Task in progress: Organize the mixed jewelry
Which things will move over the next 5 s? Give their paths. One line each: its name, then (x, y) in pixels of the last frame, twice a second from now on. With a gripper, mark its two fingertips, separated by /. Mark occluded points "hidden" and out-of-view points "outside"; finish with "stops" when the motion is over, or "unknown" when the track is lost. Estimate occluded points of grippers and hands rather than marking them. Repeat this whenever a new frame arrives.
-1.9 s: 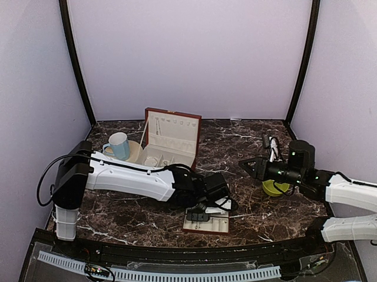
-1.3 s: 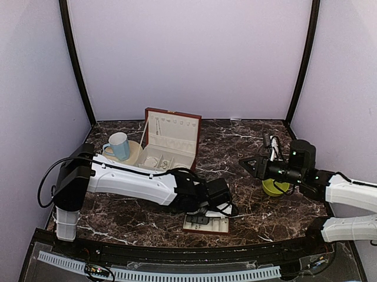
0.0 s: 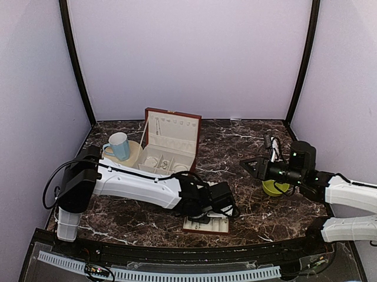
robot's left gripper: (205, 205)/(205, 206) (210, 198)/(210, 199) (204, 198)/(204, 198) (204, 198)/(204, 199) stops

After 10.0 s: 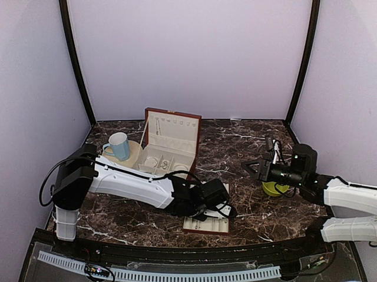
robot's left gripper: (206, 201)/(206, 201) (206, 200)/(206, 201) (206, 198)/(206, 198) (208, 186)/(208, 187) (204, 192)/(204, 192) stops
robot's right gripper: (242, 164)/(246, 165) (243, 164)/(247, 164) (243, 164)/(247, 164) (239, 162)/(243, 163) (218, 179)/(222, 180) (206, 184)/(209, 185) (206, 190)/(209, 190) (206, 190)/(209, 190) (206, 191)/(209, 190) stops

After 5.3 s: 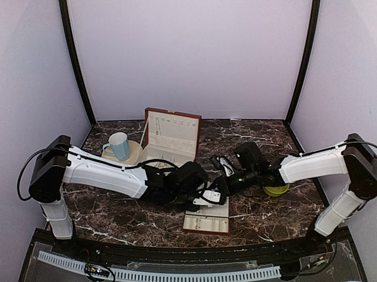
robot's left gripper: (202, 193)/(202, 194) (201, 195)/(201, 195) (199, 195)/(199, 196) (200, 197)/(200, 198) (201, 197)/(201, 198) (201, 197)/(201, 198) (201, 197)/(201, 197) (200, 192)/(200, 200) (188, 173)/(190, 185) (158, 133)/(168, 139) (149, 132)/(158, 136)
robot's right gripper: (205, 194)/(208, 194) (204, 195)/(207, 194) (206, 197)/(209, 196) (207, 194)/(210, 193) (204, 197)/(206, 196) (202, 197)/(204, 196) (203, 196)/(204, 196) (204, 192)/(204, 192) (211, 196)/(212, 196) (209, 202)/(209, 202) (208, 204)/(209, 203)

